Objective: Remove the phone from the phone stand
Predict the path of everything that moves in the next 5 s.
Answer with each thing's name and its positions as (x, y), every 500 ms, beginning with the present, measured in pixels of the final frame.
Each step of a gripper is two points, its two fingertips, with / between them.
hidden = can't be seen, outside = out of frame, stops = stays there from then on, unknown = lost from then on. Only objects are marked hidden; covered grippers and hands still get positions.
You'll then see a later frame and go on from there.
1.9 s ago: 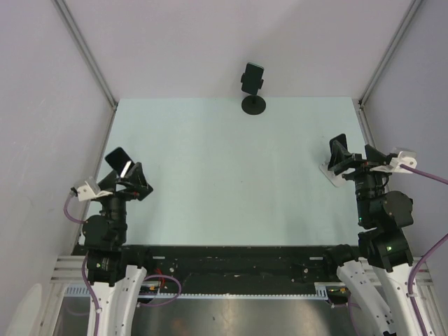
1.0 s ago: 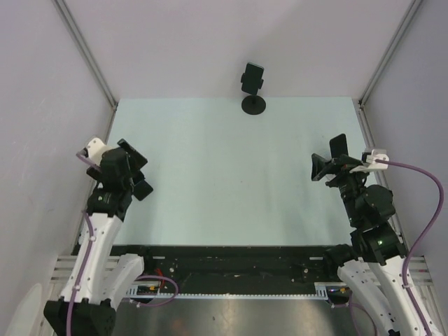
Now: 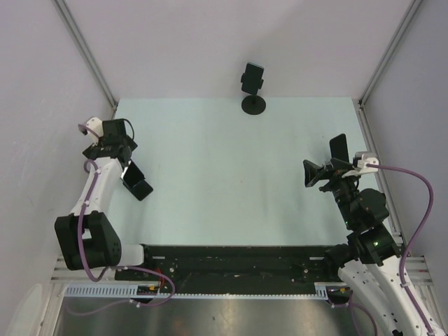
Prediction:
black phone with blue edge: (125, 166) (125, 166) (124, 165) (131, 160) (181, 162) (202, 172) (214, 181) (242, 175) (269, 172) (277, 172) (279, 176)
robot's left gripper: (105, 165)/(123, 148) (105, 168)/(122, 152) (109, 165)/(123, 152) (116, 157)/(132, 144) (172, 152)/(190, 146) (203, 166)/(220, 161) (206, 171)/(223, 165) (189, 159)/(212, 153) (159, 175)/(184, 174) stops
robot's right gripper: (305, 160)/(330, 158) (304, 159)/(330, 158) (305, 159)/(330, 157) (290, 164)/(314, 157) (255, 180)/(269, 171) (222, 199)/(234, 192) (221, 192)/(222, 192) (242, 187)/(242, 187) (279, 182)/(279, 182) (280, 182)/(282, 182) (282, 183)/(292, 186)

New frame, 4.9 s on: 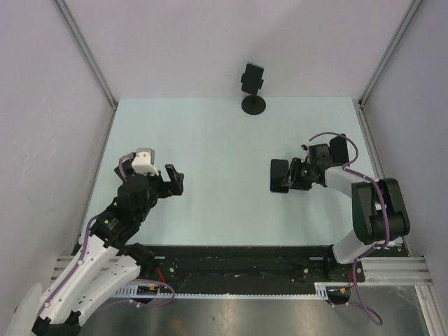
black folding phone stand: (134, 180) (134, 180) hidden (134, 180) (133, 179) (138, 151) (142, 136) (144, 141) (142, 142) stops
robot's left gripper: (157, 175)/(182, 174) (156, 176)/(181, 172) (125, 189)/(147, 175) (119, 185)/(138, 170) (120, 181)/(137, 168) (126, 144)/(142, 139) (137, 121)/(152, 122) (137, 131)/(151, 132) (136, 132)/(151, 133) (134, 132)/(154, 133) (124, 117)/(147, 114)
robot's right gripper: (282, 184)/(290, 186) (282, 178)/(302, 183) (278, 174)/(299, 173) (268, 180)/(289, 177) (267, 178)/(288, 175) (266, 172)/(287, 169) (267, 171)/(288, 168) (270, 166)/(292, 162) (272, 164)/(294, 160) (284, 157)/(307, 154) (315, 130)/(342, 130)

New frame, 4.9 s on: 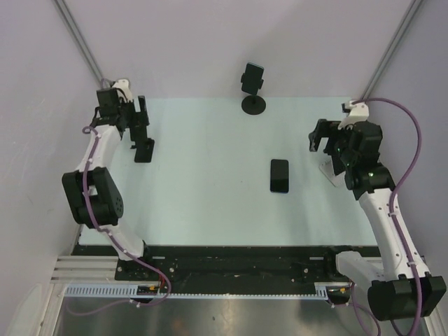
black phone: (339, 154) (339, 154) (339, 154) (339, 154) (339, 154) (340, 146) (315, 143) (269, 153) (257, 174) stops
robot's left gripper: (125, 120)/(148, 118) (171, 116)/(193, 117) (200, 140)/(220, 144) (201, 140)/(222, 145) (201, 140)/(222, 145) (201, 140)/(222, 145) (202, 140)/(222, 146) (198, 148)/(219, 154) (185, 163)/(207, 168) stops
robot's right gripper: (311, 135)/(337, 135) (331, 125)/(356, 124) (328, 137)/(348, 130) (326, 144)/(346, 136) (326, 147)/(342, 141) (330, 142)/(347, 135) (307, 128)/(326, 121) (255, 143)/(273, 140) (246, 168)/(264, 166) (249, 166)/(266, 166) (249, 159)/(266, 160)

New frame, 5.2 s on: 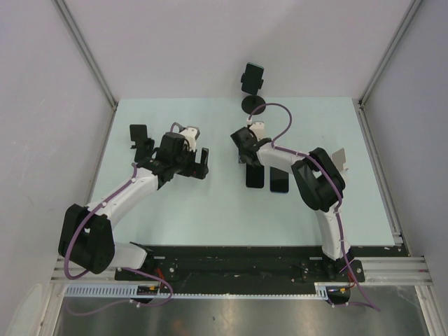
robot's right gripper: (249, 159)/(266, 159) (247, 158)/(267, 158) (243, 167)/(263, 162) (250, 170)/(269, 164) (253, 172)/(272, 166) (247, 155)/(266, 150) (242, 158)/(260, 153) (243, 162)/(261, 158) (246, 160)/(266, 151) (246, 174)/(264, 161) (249, 178)/(267, 165)

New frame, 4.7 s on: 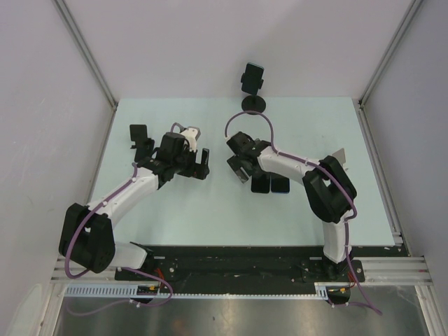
white phone stand: (335, 169) (335, 169) (335, 169) (335, 169) (335, 169) (335, 169) (335, 169) (326, 155) (290, 149) (265, 152) (258, 158)
robot's left gripper: (187, 166)/(208, 171) (187, 166)/(208, 171) (187, 166)/(208, 171) (187, 166)/(208, 171) (188, 166)/(209, 171) (188, 166)/(209, 171) (188, 166)/(209, 171) (193, 163)/(214, 168) (222, 147)/(242, 155) (246, 145)/(262, 151) (255, 148)/(262, 151)
robot's right gripper: (248, 176)/(266, 163) (251, 180)/(268, 166) (252, 179)/(270, 166) (286, 144)/(309, 140) (333, 144)/(357, 145) (326, 151)/(346, 146) (323, 159)/(340, 155) (324, 144)/(339, 143) (286, 129)/(301, 133) (262, 131)/(277, 136) (252, 138)/(266, 143)

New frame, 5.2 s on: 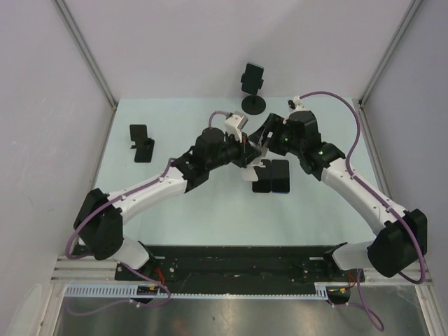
white phone stand: (255, 161) (231, 155) (190, 143) (186, 143) (181, 147) (179, 150) (179, 150) (179, 150) (179, 150) (176, 148) (169, 146)
robot's left gripper: (259, 152)/(260, 152) (235, 148)/(235, 148) (194, 137)/(194, 137) (189, 137)/(189, 137) (185, 143)/(187, 143) (172, 147)/(183, 144) (166, 147)/(185, 140) (158, 146)/(178, 134) (160, 147)/(179, 135) (164, 145)/(177, 137) (157, 134)/(172, 132)
robot's right gripper: (250, 137)/(264, 143) (253, 129)/(271, 135) (271, 137)/(288, 140) (271, 145)/(288, 148) (268, 144)/(285, 145) (266, 144)/(283, 145) (268, 146)/(285, 146) (281, 150)/(303, 150) (282, 156)/(305, 153) (281, 156)/(304, 152) (279, 157)/(300, 151)

